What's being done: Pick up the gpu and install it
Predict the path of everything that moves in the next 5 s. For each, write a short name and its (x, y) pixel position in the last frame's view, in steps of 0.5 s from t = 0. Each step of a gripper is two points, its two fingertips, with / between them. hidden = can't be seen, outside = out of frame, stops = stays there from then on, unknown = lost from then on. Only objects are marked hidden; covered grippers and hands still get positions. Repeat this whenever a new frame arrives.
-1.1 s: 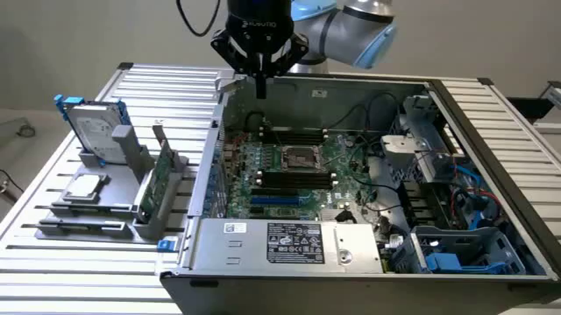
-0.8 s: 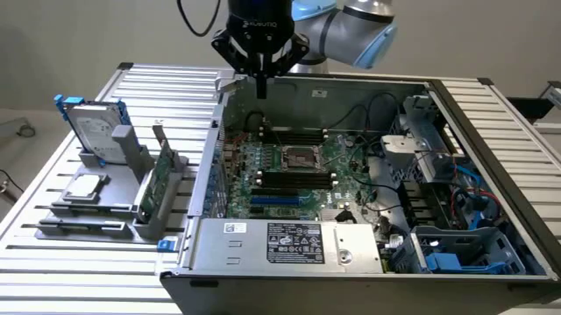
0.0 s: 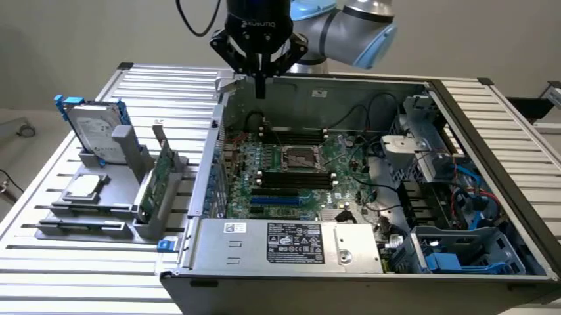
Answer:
gripper: (261, 95)/(260, 95) (246, 95)/(246, 95) (232, 97)/(232, 97) (218, 100)/(218, 100) (204, 102)/(204, 102) (191, 104)/(190, 104) (177, 107)/(177, 107) (165, 109)/(165, 109) (156, 111)/(156, 111) (151, 112)/(151, 112) (148, 115)/(148, 115)

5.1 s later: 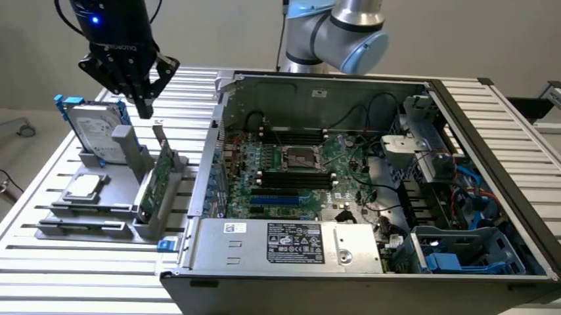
gripper: (148, 116)/(147, 116) (144, 122)/(143, 122) (139, 125)/(138, 125) (139, 126)/(138, 126) (139, 126)/(138, 126) (140, 126)/(137, 126) (145, 126)/(131, 125) (147, 132)/(129, 131) (147, 139)/(130, 137) (148, 144)/(130, 143) (149, 150)/(131, 149)

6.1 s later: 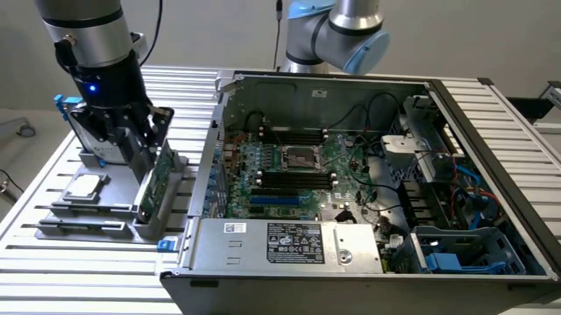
gripper: (153, 160)/(131, 159) (154, 164)/(132, 163) (155, 168)/(134, 167) (156, 171)/(135, 170) (158, 174)/(137, 173) (160, 176)/(140, 175) (162, 178)/(142, 177) (162, 179)/(143, 178) (161, 179)/(143, 179) stops

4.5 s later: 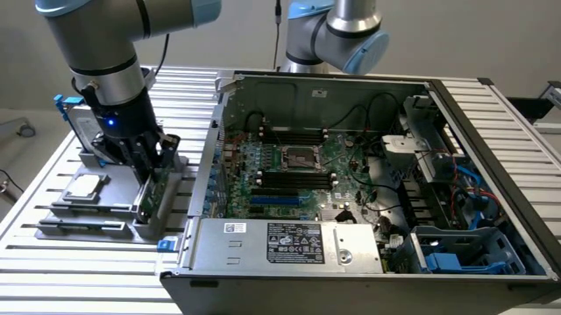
green graphics card: (155, 183) (155, 183) (155, 183) (154, 182) (151, 178) (148, 171) (144, 164) (143, 155) (143, 146) (143, 137) (152, 128)
gripper: (157, 179)/(148, 179) (157, 179)/(148, 179) (157, 179)/(148, 179) (157, 178)/(147, 178) (155, 174)/(145, 174) (152, 167)/(142, 166) (148, 158)/(138, 158) (144, 148)/(133, 148) (141, 138)/(130, 137) (146, 127)/(134, 126) (157, 115)/(144, 114)

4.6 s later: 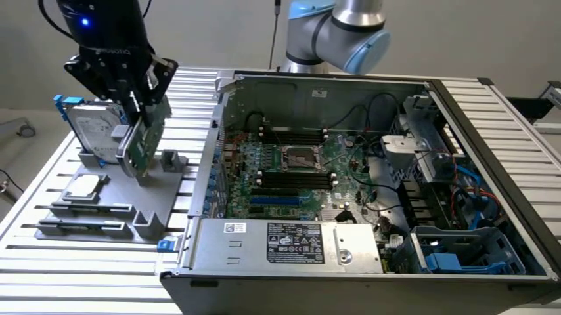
green graphics card: (143, 136) (155, 126) (167, 117) (179, 109) (194, 109) (210, 111) (226, 113) (243, 117) (262, 119) (279, 121) (292, 126)
gripper: (148, 125)/(136, 124) (159, 113)/(147, 112) (171, 100)/(158, 99) (184, 91)/(172, 91) (201, 91)/(188, 90) (217, 92)/(204, 91) (234, 95)/(221, 94) (251, 99)/(239, 98) (267, 101)/(256, 100) (283, 103)/(271, 103) (296, 108)/(285, 107)

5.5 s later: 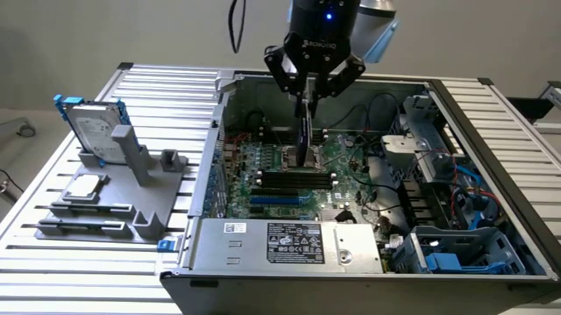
gripper: (307, 113)/(296, 112) (312, 119)/(301, 118) (312, 119)/(301, 118) (312, 119)/(301, 118) (312, 119)/(301, 118) (312, 119)/(301, 119) (311, 119)/(301, 119) (310, 120)/(300, 120) (310, 121)/(300, 122) stops

